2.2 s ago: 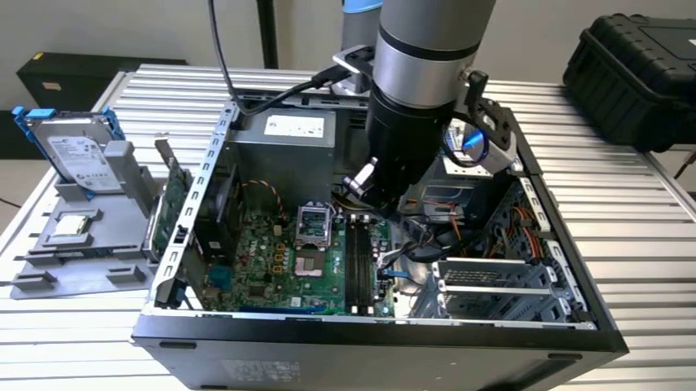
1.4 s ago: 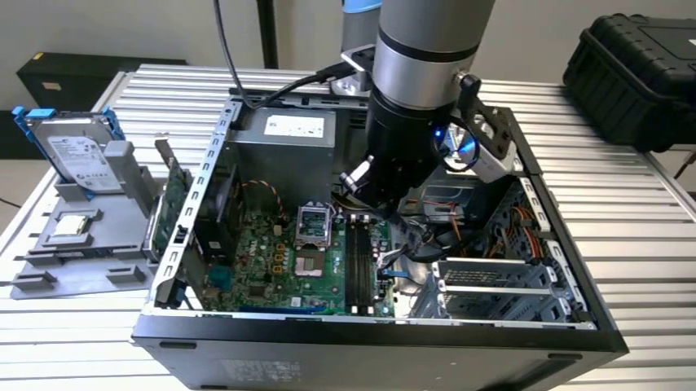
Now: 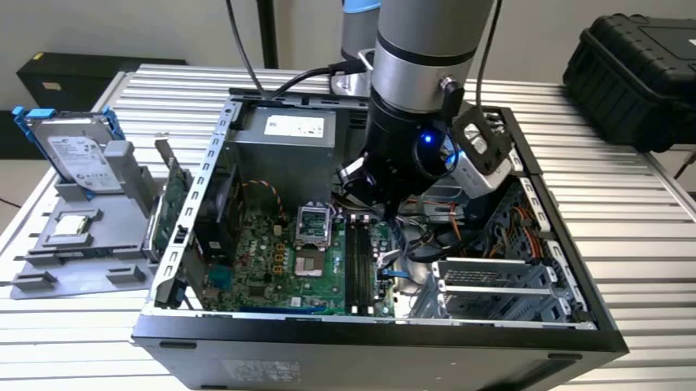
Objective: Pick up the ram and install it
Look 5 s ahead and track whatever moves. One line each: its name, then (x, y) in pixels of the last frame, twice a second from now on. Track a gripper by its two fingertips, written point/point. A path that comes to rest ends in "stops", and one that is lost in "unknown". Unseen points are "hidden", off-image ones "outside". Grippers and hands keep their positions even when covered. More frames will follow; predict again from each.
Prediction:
RAM stick: (389, 209) (389, 210) (389, 211) (386, 212) (383, 214) (377, 219) (374, 224) (372, 229) (371, 232) (371, 236) (370, 239)
gripper: (386, 216)/(386, 216) (386, 217)/(386, 217) (386, 219)/(386, 219) (386, 220)/(386, 220) (381, 222)/(381, 222) (377, 226)/(377, 226) (375, 230)/(375, 230) (373, 234)/(373, 234) (372, 236)/(372, 236) stops

